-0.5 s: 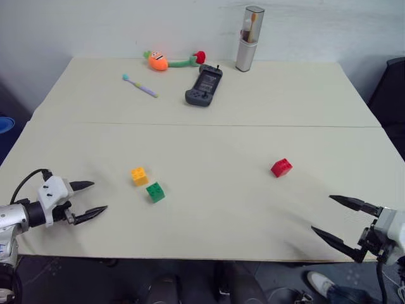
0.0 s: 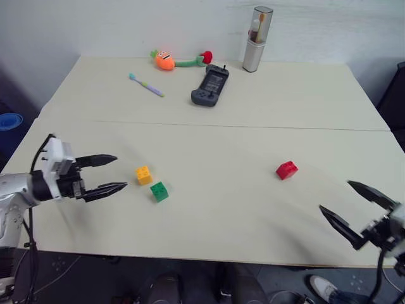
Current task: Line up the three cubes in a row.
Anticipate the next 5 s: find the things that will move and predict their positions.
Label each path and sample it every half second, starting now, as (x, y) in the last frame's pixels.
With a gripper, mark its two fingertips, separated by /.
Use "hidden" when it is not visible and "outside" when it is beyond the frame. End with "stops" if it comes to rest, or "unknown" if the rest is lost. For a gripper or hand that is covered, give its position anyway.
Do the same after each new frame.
red toy block: (281, 168) (281, 168) (281, 168) (275, 171) (259, 177) (253, 193) stops
green toy block: (155, 192) (155, 192) (155, 192) (155, 192) (155, 192) (155, 192) (155, 192) (155, 192) (155, 192) (155, 192) (175, 196)
left gripper: (118, 158)/(128, 184) (143, 158)/(150, 186) (168, 158)/(172, 188) (177, 159)/(181, 189) (173, 161)/(178, 191) (166, 163)/(173, 192) (107, 163)/(121, 187) (84, 188)/(100, 207) (142, 191)/(155, 208) (153, 182)/(166, 199) (177, 188)/(186, 201)
right gripper: (347, 181)/(319, 205) (325, 168)/(299, 186) (304, 154)/(280, 166) (280, 158)/(263, 169) (257, 167)/(254, 184) (249, 184)/(252, 199) (263, 161)/(263, 195) (276, 182)/(269, 217) (267, 185)/(264, 223) (268, 188)/(264, 225) (275, 192)/(270, 229)

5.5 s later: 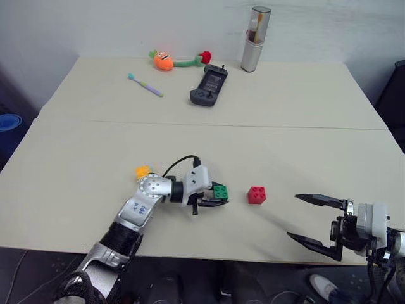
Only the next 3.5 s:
yellow toy block: (140, 176) (140, 176) (140, 176) (140, 176) (140, 176) (141, 175) (166, 191) (177, 196)
left gripper: (223, 186)/(229, 201) (219, 182)/(223, 208) (197, 175)/(201, 205) (153, 168)/(162, 193) (110, 160)/(123, 181) (143, 165)/(148, 179) (172, 182)/(172, 197) (183, 187)/(182, 203)
right gripper: (294, 196)/(286, 232) (293, 194)/(284, 230) (288, 191)/(279, 227) (281, 184)/(272, 220) (275, 177)/(265, 213) (282, 182)/(269, 215) (282, 183)/(268, 217) (285, 182)/(271, 215)

